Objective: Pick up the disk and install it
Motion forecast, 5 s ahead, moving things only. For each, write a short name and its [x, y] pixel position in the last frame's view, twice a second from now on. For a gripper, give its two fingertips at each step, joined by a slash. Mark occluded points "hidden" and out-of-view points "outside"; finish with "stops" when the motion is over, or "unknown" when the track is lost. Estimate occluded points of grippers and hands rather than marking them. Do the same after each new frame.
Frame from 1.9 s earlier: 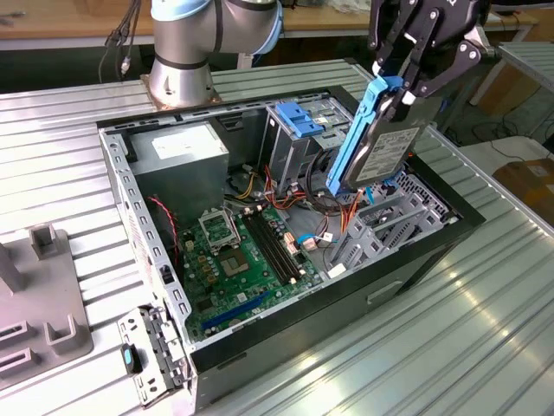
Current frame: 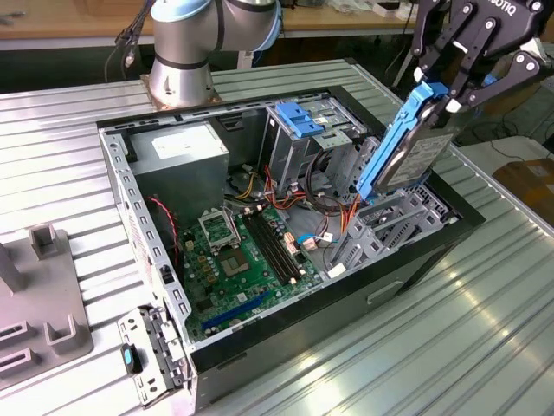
hard disk in blue caddy: [416, 144] [420, 150] [423, 156] [424, 158] [423, 159] [423, 160] [421, 162] [419, 166] [417, 168] stops
black Robotiq gripper: [410, 96]/[435, 124] [415, 104]/[440, 132] [419, 111]/[445, 140] [419, 114]/[445, 143] [418, 116]/[444, 145] [418, 117]/[444, 147] [416, 120]/[441, 150] [413, 125]/[439, 154] [411, 127]/[437, 156] stops

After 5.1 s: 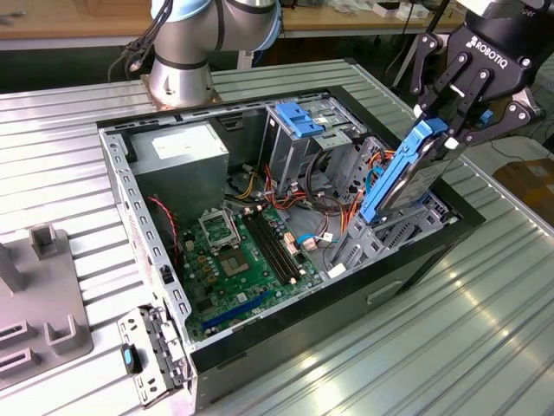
hard disk in blue caddy: [415, 171] [411, 177] [407, 184] [404, 189] [401, 193] [398, 197] [396, 200] [395, 202] [392, 206] [389, 210] [385, 216]
black Robotiq gripper: [409, 130]/[435, 159] [404, 140]/[428, 168] [399, 150]/[422, 178] [396, 156]/[418, 184] [392, 162]/[414, 189] [389, 168]/[411, 195] [387, 172]/[408, 199] [386, 173]/[407, 200] [383, 178]/[404, 205] stops

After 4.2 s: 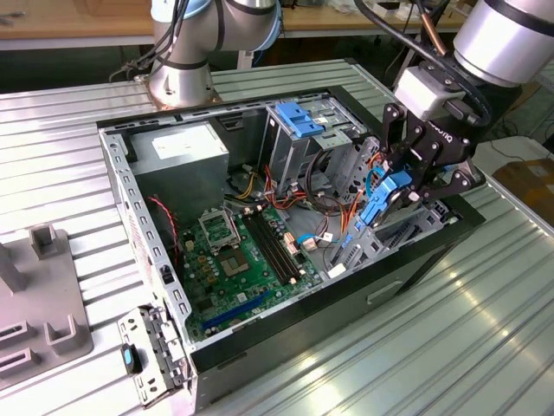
hard disk in blue caddy: [391, 207] [388, 213] [384, 218] [380, 224] [377, 228] stops
black Robotiq gripper: [382, 180]/[403, 207] [382, 181]/[403, 207] [382, 182]/[404, 208] [382, 182]/[405, 208] [382, 185]/[404, 210] [383, 185]/[405, 211] [386, 189]/[402, 208] [390, 196]/[396, 201] [389, 199]/[394, 204] [387, 203]/[392, 208] [386, 206]/[391, 211]

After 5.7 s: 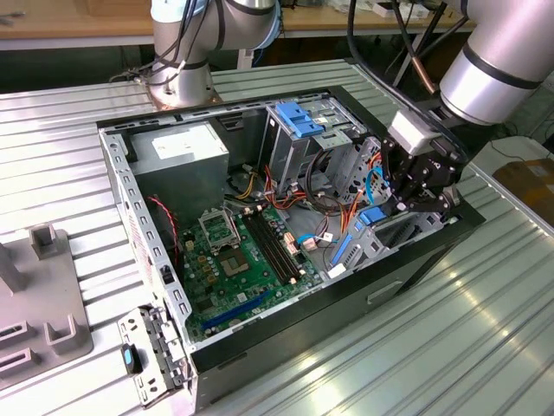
black Robotiq gripper: [383, 211]/[389, 216] [386, 206]/[391, 211] [389, 201]/[394, 206] [395, 191]/[400, 196] [400, 186]/[405, 191] [402, 185]/[407, 190] [403, 185]/[408, 190] [403, 185]/[408, 190] [398, 179]/[413, 194] [397, 176]/[416, 196] [399, 176]/[419, 198]

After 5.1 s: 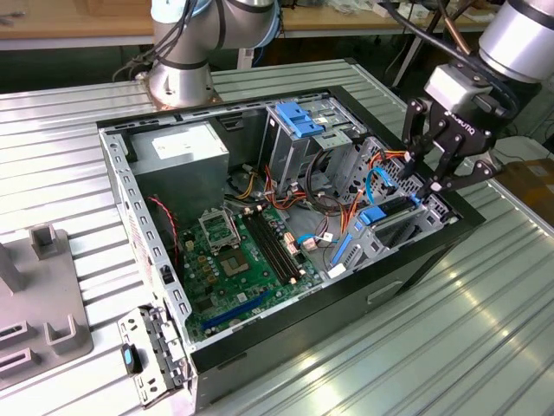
black Robotiq gripper: [400, 176]/[420, 198] [397, 179]/[417, 201] [389, 182]/[408, 205] [386, 182]/[405, 205] [384, 181]/[403, 204] [384, 180]/[403, 202] [385, 180]/[401, 199] [387, 184]/[397, 195] [392, 190]/[398, 196] [391, 193]/[397, 199] [391, 195]/[397, 201]

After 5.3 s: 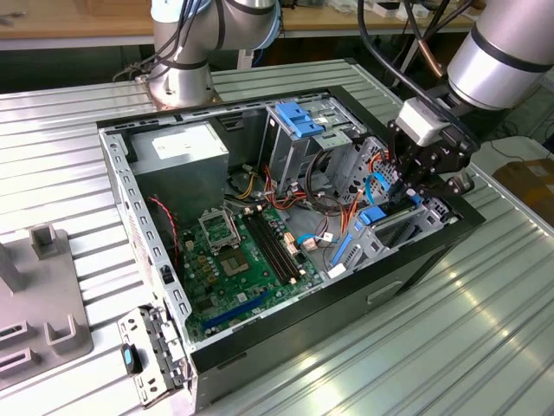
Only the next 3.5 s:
black Robotiq gripper: [390, 196]/[396, 202] [389, 197]/[395, 203] [389, 198]/[395, 204] [388, 199]/[394, 205] [386, 198]/[395, 207] [384, 192]/[399, 208] [384, 184]/[404, 207] [389, 178]/[409, 200]

